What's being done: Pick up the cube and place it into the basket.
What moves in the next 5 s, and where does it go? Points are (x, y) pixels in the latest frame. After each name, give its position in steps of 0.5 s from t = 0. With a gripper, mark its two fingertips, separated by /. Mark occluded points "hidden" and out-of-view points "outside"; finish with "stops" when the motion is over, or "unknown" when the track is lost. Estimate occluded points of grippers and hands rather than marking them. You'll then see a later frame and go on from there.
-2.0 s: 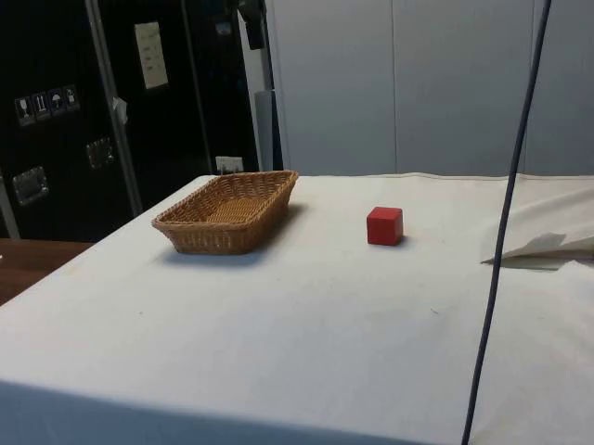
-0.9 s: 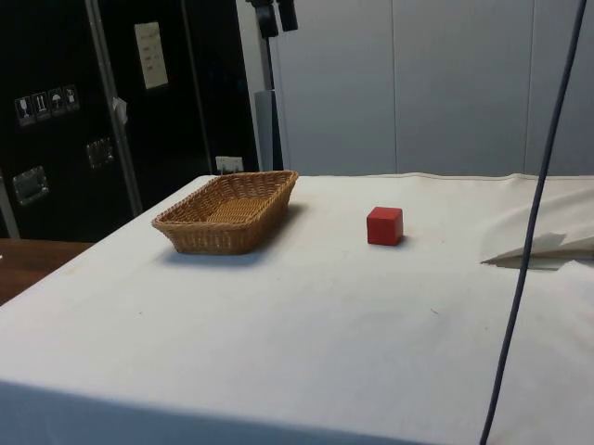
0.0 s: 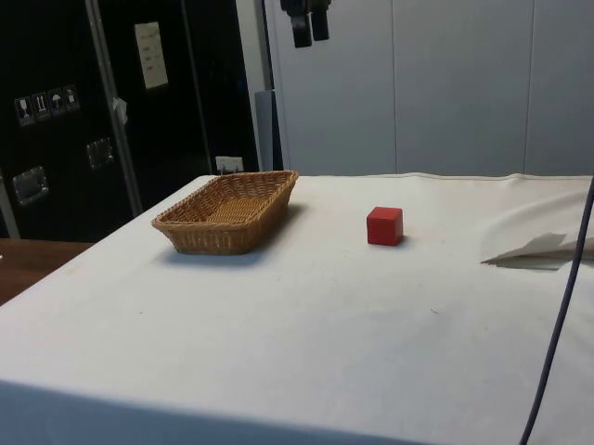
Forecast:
black robot gripper: (303, 44)/(321, 38) (326, 54)/(343, 46) (349, 64)/(364, 54) (351, 72)/(367, 62) (353, 81)/(371, 69) (355, 90)/(374, 77) (353, 98)/(371, 87) (357, 113)/(372, 100) (365, 129)/(379, 115) (373, 143)/(386, 128) (379, 157)/(391, 142)

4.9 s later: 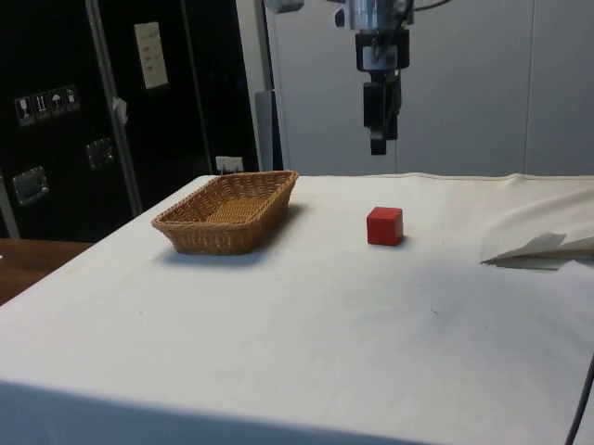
black robot gripper: (379, 153)/(391, 138) (380, 168)/(392, 153) (381, 179)/(394, 165) (379, 188)/(394, 173) (378, 195)/(393, 178) (378, 201)/(392, 183) (378, 206)/(391, 188) (377, 215)/(390, 195) (376, 224)/(390, 203) (374, 233)/(389, 211) (376, 235)/(388, 215)

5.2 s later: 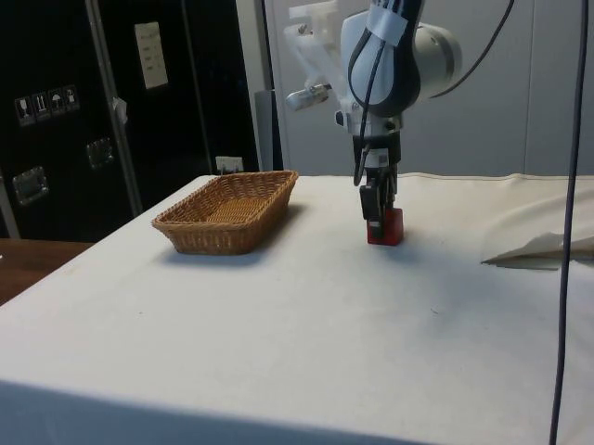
red cube: (385, 226) (384, 226) (380, 219) (374, 206) (366, 191) (361, 176) (356, 161) (351, 147) (346, 133) (341, 122) (332, 109)
black robot gripper: (377, 235)/(387, 216) (378, 235)/(386, 219) (373, 227)/(381, 211) (368, 214)/(377, 199) (360, 199)/(369, 185) (355, 182)/(363, 170) (351, 168)/(357, 156) (347, 154)/(352, 143) (343, 140)/(346, 130) (339, 129)/(340, 119) (329, 116)/(331, 107)

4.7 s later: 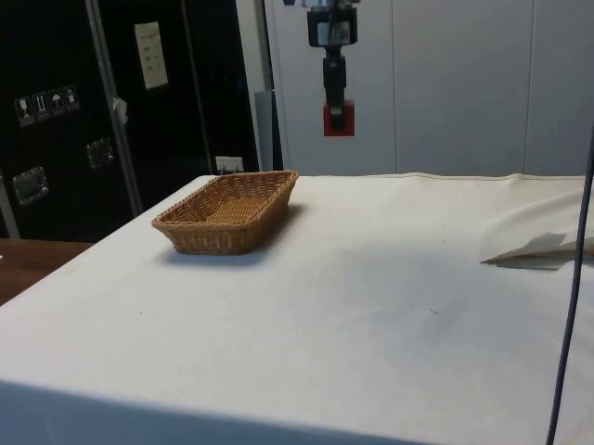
red cube: (339, 118) (327, 103) (319, 102) (310, 102) (292, 105) (274, 108) (256, 113) (238, 120) (230, 124) (226, 132) (226, 144)
black robot gripper: (337, 125)/(338, 115) (324, 110)/(327, 101) (316, 109)/(320, 100) (306, 108)/(311, 99) (288, 112)/(295, 102) (270, 116)/(278, 106) (251, 121)/(261, 110) (232, 128)/(243, 116) (223, 132)/(235, 120) (219, 140)/(231, 127) (219, 151)/(232, 139)

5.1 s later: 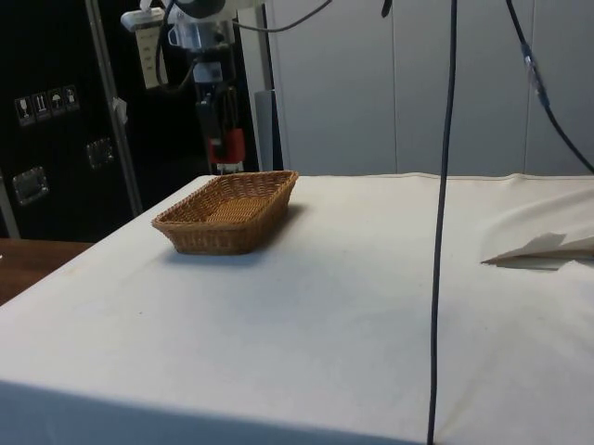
red cube: (226, 146) (226, 167) (229, 183) (232, 198) (234, 206) stops
black robot gripper: (219, 154)/(232, 142) (220, 174)/(231, 161) (222, 190)/(233, 176) (225, 206)/(236, 191) (227, 214)/(238, 199) (225, 215)/(239, 197) (221, 211)/(237, 192) (218, 200)/(234, 184) (212, 180)/(229, 169) (209, 157)/(227, 148) (208, 137)/(225, 131)

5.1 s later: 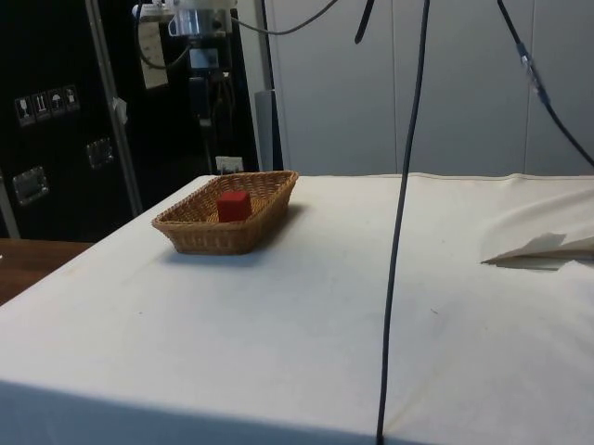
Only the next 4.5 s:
black robot gripper: (208, 133)/(225, 129) (210, 128)/(226, 124) (218, 124)/(233, 121) (228, 119)/(242, 118) (241, 116)/(256, 116) (257, 117)/(271, 117) (274, 121)/(282, 120) (291, 129)/(287, 125) (299, 133)/(299, 128) (314, 133)/(316, 127)

